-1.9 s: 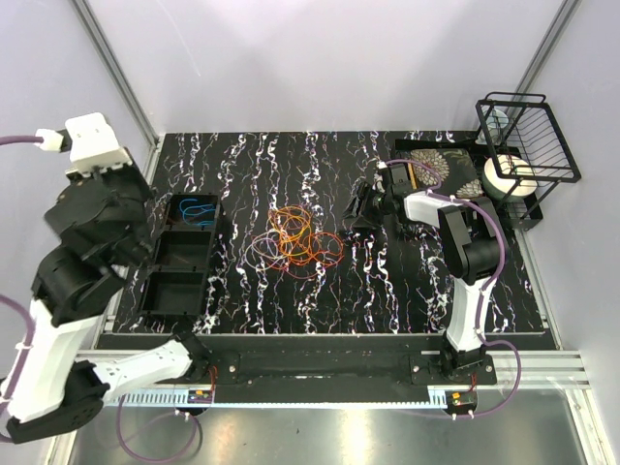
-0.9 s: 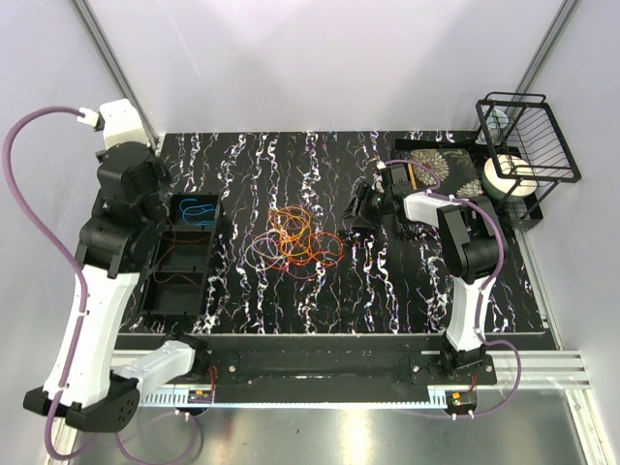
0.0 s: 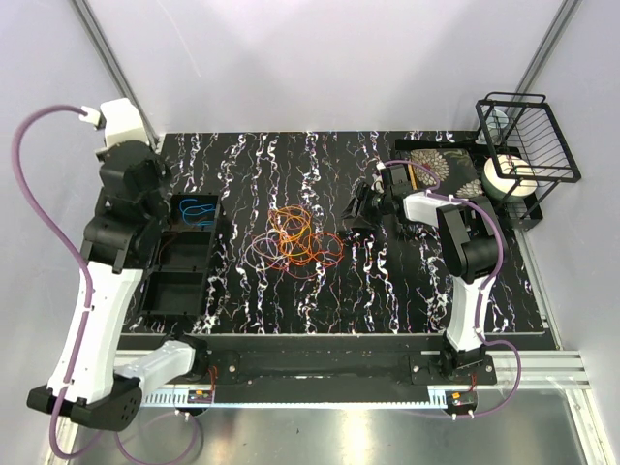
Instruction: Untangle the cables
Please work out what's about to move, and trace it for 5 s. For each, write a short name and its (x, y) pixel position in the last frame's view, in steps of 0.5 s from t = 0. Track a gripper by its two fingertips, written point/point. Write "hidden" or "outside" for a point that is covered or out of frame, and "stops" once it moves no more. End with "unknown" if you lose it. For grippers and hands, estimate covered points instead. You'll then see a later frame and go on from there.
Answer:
brown cable: (171, 238) (177, 235) (173, 247) (172, 249) (181, 245) (190, 241) (189, 242) (196, 237) (201, 241) (193, 242) (185, 243)
left gripper: (162, 183)/(166, 181) (156, 209)/(160, 207) (139, 245)/(143, 243) (147, 249)/(151, 247) (163, 240)/(167, 238) (181, 236)/(185, 234) (177, 238)/(180, 235) (203, 236)/(205, 233) (217, 247)/(219, 244) (204, 257)/(205, 254) (182, 261)/(183, 258)

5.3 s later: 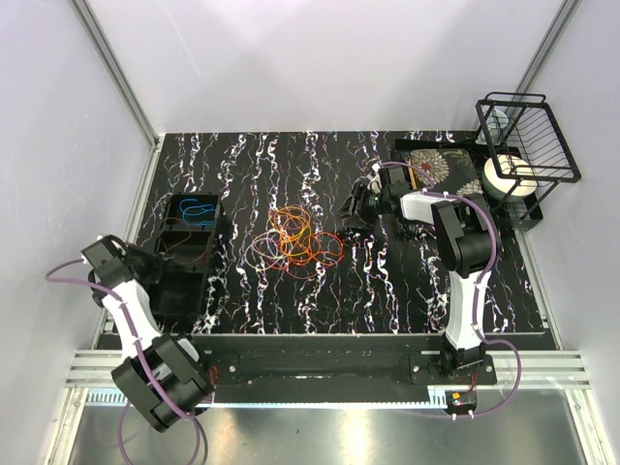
left gripper: (170, 263)/(171, 260) (164, 254)/(166, 251) (176, 240)/(179, 238) (185, 241)/(189, 239) (185, 243)/(193, 239) (179, 246)/(196, 236) (173, 247)/(193, 232) (184, 245)/(203, 230) (217, 248)/(237, 235) (246, 249)/(260, 241) (253, 234)/(260, 229)

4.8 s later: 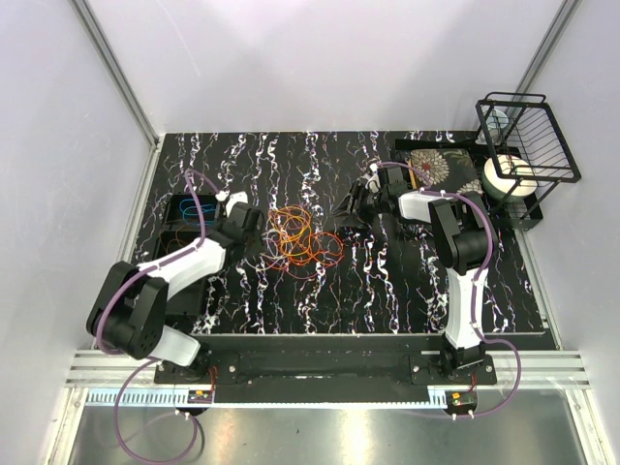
pink cable: (278, 254) (277, 240) (275, 226) (243, 198) (258, 227) (275, 249) (283, 258) (288, 262) stops
left gripper: (254, 246)/(262, 241) (253, 221)/(258, 217) (252, 195)/(255, 192) (222, 162)/(224, 158) (242, 186)/(245, 184) (260, 215)/(264, 213) (266, 234)/(271, 232) (272, 248)/(283, 244) (276, 245)/(288, 238) (279, 240)/(289, 234) (282, 237)/(287, 233)

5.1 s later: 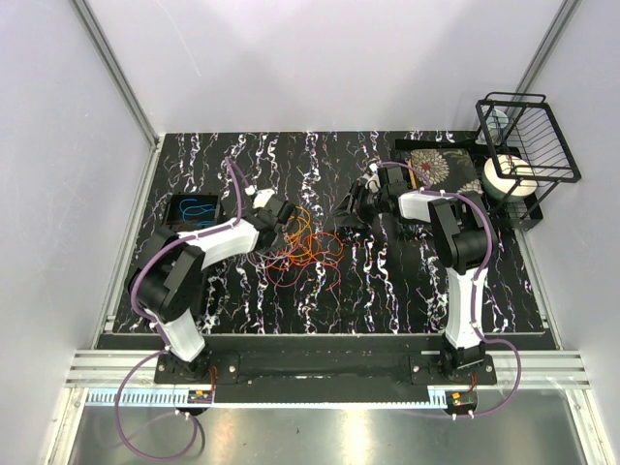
pink cable: (290, 261) (288, 260) (260, 240) (191, 233) (175, 235) (169, 224) (179, 241) (196, 253) (195, 255) (193, 251) (192, 248)
left gripper: (283, 236)/(287, 233) (276, 232)/(280, 229) (243, 220)/(247, 217) (171, 211)/(175, 209) (148, 199)/(152, 196) (142, 186)/(146, 184) (161, 218)/(165, 217) (182, 240)/(186, 239) (188, 242)/(191, 240) (188, 236)/(195, 233) (185, 232)/(198, 226)

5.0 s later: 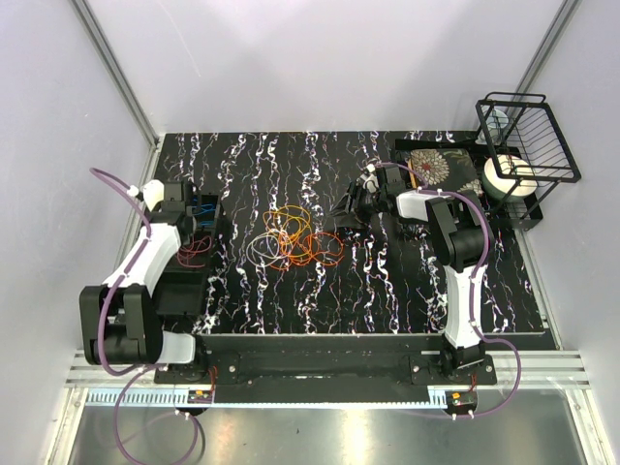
white cable: (268, 249) (268, 249) (268, 249) (268, 249) (268, 249) (268, 249) (269, 248) (208, 171) (193, 202) (205, 194) (194, 187)
left gripper: (186, 232)/(199, 227) (173, 234)/(192, 221) (185, 254)/(202, 239) (226, 264)/(243, 250) (249, 249)/(266, 239) (264, 236)/(276, 228) (270, 229)/(274, 226) (191, 196)/(194, 192) (178, 198)/(180, 194) (177, 197)/(179, 193) (169, 172)/(172, 169)

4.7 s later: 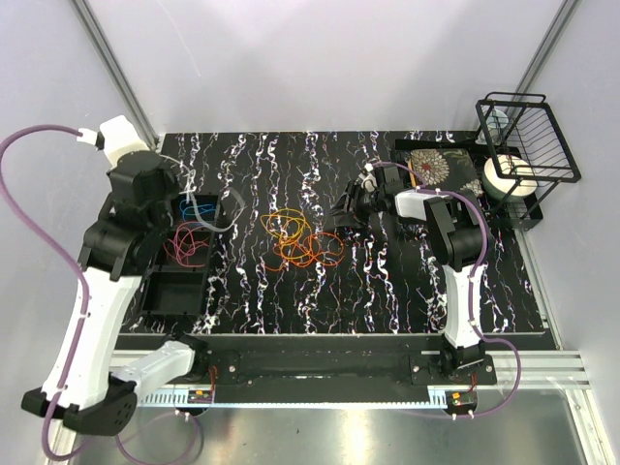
white cable: (201, 200) (191, 181) (182, 162) (187, 197) (193, 201) (194, 208) (186, 216) (188, 212) (186, 211) (182, 212) (180, 212)
left gripper: (174, 189)/(177, 185) (167, 165)/(170, 162) (160, 141)/(163, 138) (175, 169)/(178, 166) (179, 182)/(182, 181) (178, 196)/(182, 194) (173, 202)/(177, 200) (177, 200)/(182, 197) (176, 200)/(187, 194) (183, 201)/(203, 185) (207, 240)/(227, 224)

